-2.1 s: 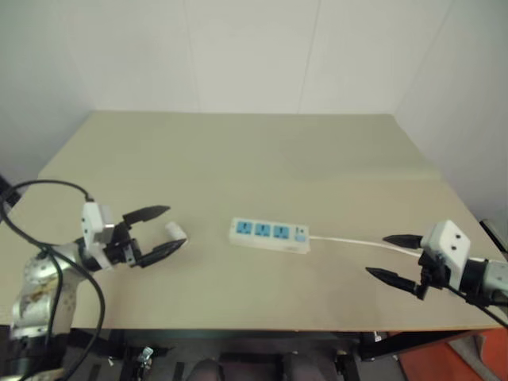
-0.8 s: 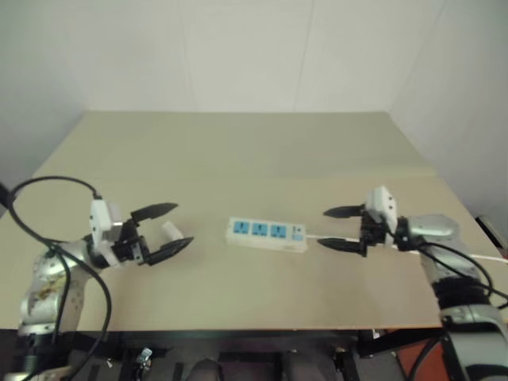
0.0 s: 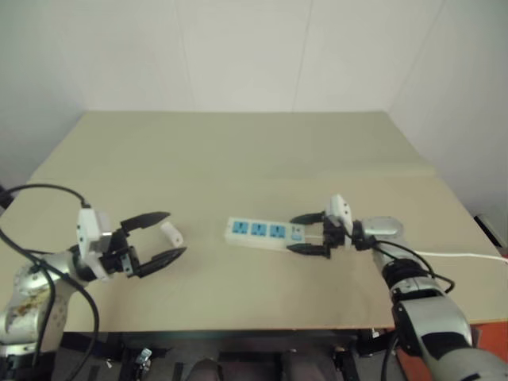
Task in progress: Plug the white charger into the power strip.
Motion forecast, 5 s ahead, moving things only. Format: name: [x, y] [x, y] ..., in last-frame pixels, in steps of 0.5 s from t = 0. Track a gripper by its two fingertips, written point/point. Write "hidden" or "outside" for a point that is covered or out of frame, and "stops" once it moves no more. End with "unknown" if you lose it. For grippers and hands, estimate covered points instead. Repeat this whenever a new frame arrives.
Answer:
white power strip with blue sockets: [265, 235] [264, 236] [264, 235] [262, 252] [257, 256] stops
left gripper: [171, 214]/[187, 248] [166, 214]/[182, 248] [165, 213]/[181, 248] [159, 210]/[179, 239] [159, 181]/[162, 222] [170, 194]/[153, 227] [179, 214]/[155, 239] [182, 223]/[158, 247] [187, 234]/[164, 256] [185, 236]/[162, 257] [184, 237]/[165, 252]
right gripper: [289, 221]/[286, 247] [288, 224]/[283, 251] [287, 223]/[283, 248] [284, 236]/[284, 263] [280, 239]/[280, 267] [278, 240]/[277, 268] [278, 240]/[276, 268] [278, 241]/[276, 269] stops

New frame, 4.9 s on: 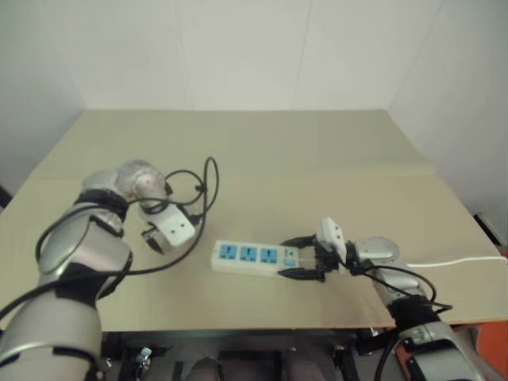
white charger: hidden hidden hidden [241, 209] [256, 235] [262, 252] [262, 254] [263, 252] [265, 257] [263, 257] [260, 259]
white power strip with blue sockets: [256, 258] [256, 258] [255, 258] [253, 260] [249, 264] stops
left gripper: [184, 237]/[164, 254] [182, 237]/[171, 245] [216, 201]/[215, 211] [249, 194]/[253, 205] [265, 220]/[268, 233] [271, 239]/[274, 252] [271, 241]/[274, 253] [271, 239]/[275, 252] [274, 244]/[276, 257] [271, 244]/[275, 257] [268, 246]/[272, 259]
right gripper: [279, 244]/[277, 272] [281, 244]/[278, 272] [279, 244]/[277, 273] [277, 244]/[275, 274] [273, 248]/[272, 276] [274, 248]/[273, 277] [274, 248]/[273, 277] [274, 248]/[273, 277] [274, 248]/[273, 277] [272, 249]/[271, 278] [270, 250]/[269, 279]

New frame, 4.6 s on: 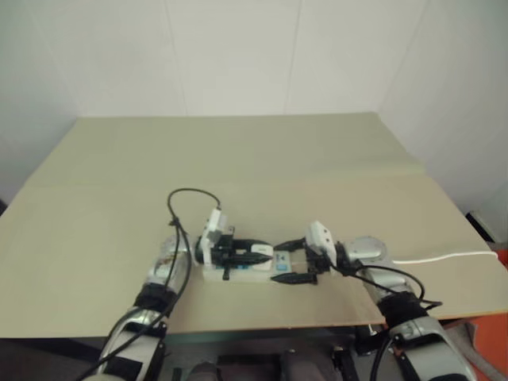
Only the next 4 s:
left gripper: [270, 244]/[273, 257] [268, 246]/[271, 260] [266, 248]/[269, 262] [265, 249]/[268, 264] [258, 248]/[261, 266] [247, 245]/[248, 272] [228, 234]/[227, 266] [202, 220]/[201, 253] [190, 221]/[190, 256]
right gripper: [271, 249]/[270, 279] [270, 250]/[268, 279] [269, 250]/[267, 279] [268, 251]/[266, 280] [268, 251]/[266, 280] [268, 251]/[267, 280] [269, 250]/[267, 281] [287, 244]/[288, 278] [314, 235]/[318, 271]

